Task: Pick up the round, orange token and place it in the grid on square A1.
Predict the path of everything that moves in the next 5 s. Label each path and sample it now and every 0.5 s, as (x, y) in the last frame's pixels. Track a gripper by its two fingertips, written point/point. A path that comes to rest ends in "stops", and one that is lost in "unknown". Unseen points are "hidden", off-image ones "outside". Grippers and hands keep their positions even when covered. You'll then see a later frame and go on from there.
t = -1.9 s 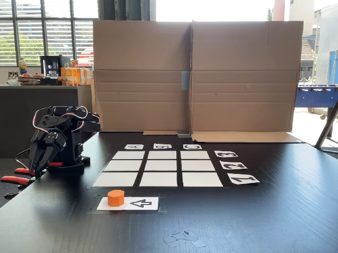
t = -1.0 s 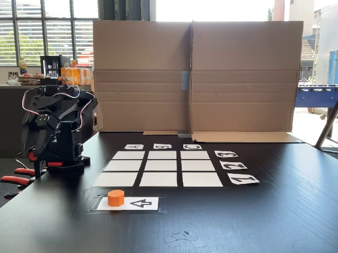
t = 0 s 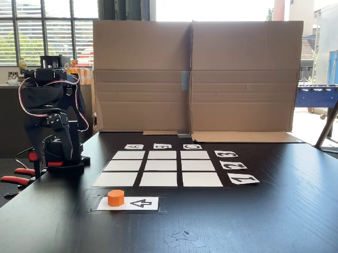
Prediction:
orange token: (116, 198) (116, 198) (116, 198) (116, 198) (116, 198) (116, 198) (114, 198) (114, 191) (110, 168) (103, 161) (95, 154)
black robot gripper: (41, 162)/(68, 161) (68, 173)/(98, 169) (96, 184)/(128, 177) (103, 187)/(135, 179) (100, 197)/(133, 189) (100, 203)/(133, 197) (103, 204)/(125, 202) (105, 197)/(125, 194) (102, 174)/(121, 171) (95, 166)/(112, 164) (88, 159)/(104, 156)

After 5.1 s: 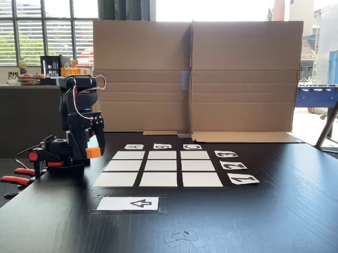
orange token: (93, 153) (104, 166) (110, 172) (112, 174) stops
black robot gripper: (87, 158)/(102, 155) (97, 171)/(112, 167) (104, 178)/(118, 173) (106, 180)/(120, 174) (107, 181)/(123, 174) (109, 181)/(130, 170) (102, 157)/(129, 149) (70, 120)/(101, 116) (35, 131)/(65, 131) (30, 161)/(53, 161) (36, 177)/(51, 175)

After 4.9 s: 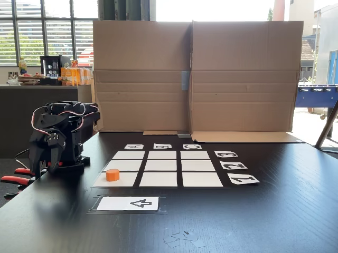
black robot gripper: (36, 176)/(52, 174) (34, 179)/(44, 177) (32, 177)/(38, 177) (31, 175)/(36, 176) stops

